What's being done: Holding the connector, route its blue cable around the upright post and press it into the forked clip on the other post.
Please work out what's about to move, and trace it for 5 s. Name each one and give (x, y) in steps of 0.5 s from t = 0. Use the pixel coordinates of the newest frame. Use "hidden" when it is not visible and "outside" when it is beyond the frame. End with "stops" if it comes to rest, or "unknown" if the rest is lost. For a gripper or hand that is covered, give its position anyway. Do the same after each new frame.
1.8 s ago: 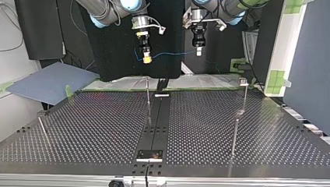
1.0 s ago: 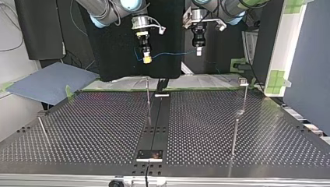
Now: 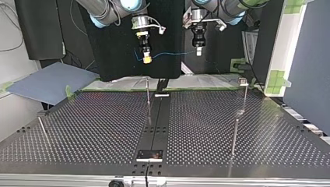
blue cable with connector: (180, 54) (180, 54) (180, 54) (180, 54) (180, 54) (180, 54) (183, 52) (184, 51) (185, 50) (186, 50) (187, 53)
robot's right gripper: (147, 59) (147, 59) (147, 59) (147, 59) (147, 59) (147, 59) (151, 57) (153, 55) (153, 55) (153, 54) (161, 52)

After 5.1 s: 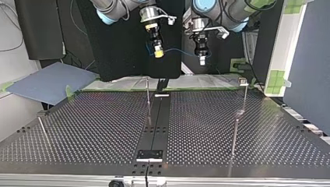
blue cable with connector: (188, 54) (191, 64) (194, 73) (201, 82) (212, 92) (219, 107) (219, 123) (220, 129) (220, 129) (218, 129) (214, 130)
robot's left gripper: (202, 63) (209, 69) (224, 78) (234, 91) (254, 106) (270, 121) (267, 136) (266, 141) (261, 140) (251, 138) (250, 138)
robot's right gripper: (160, 53) (156, 62) (160, 72) (164, 80) (167, 90) (162, 106) (158, 124) (164, 126) (164, 125) (161, 124) (159, 120)

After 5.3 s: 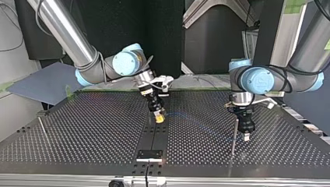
blue cable with connector: (212, 131) (211, 129) (207, 126) (205, 125) (201, 123) (198, 119) (198, 114) (197, 109) (198, 109) (198, 108) (198, 102)
robot's left gripper: (247, 139) (246, 139) (238, 135) stops
robot's right gripper: (161, 116) (161, 107) (154, 101) (143, 93) (126, 87) (108, 80) (109, 65) (116, 51) (118, 55) (121, 53) (124, 46)

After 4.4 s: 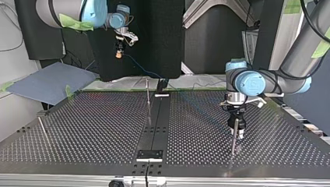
blue cable with connector: (198, 110) (198, 103) (198, 97) (200, 94) (201, 93) (202, 94) (203, 94) stops
robot's left gripper: (238, 135) (238, 135) (239, 135) (240, 135) (240, 135) (240, 135) (240, 135) (241, 134) (240, 129) stops
robot's right gripper: (120, 54) (123, 49) (128, 42) (127, 45) (127, 52) (124, 62) (118, 66) (114, 71) stops

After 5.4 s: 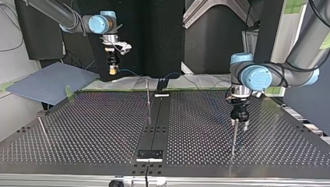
robot's left gripper: (240, 126) (247, 124) (260, 108) (280, 113) (293, 121) (270, 105) (257, 108) (253, 106) (250, 96) stops

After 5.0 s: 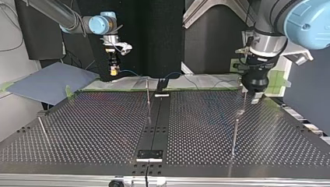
robot's left gripper: (251, 96) (261, 95) (265, 94) (265, 97) (246, 93) (226, 92) (211, 96) (219, 106) (212, 110) (216, 114) (216, 118)

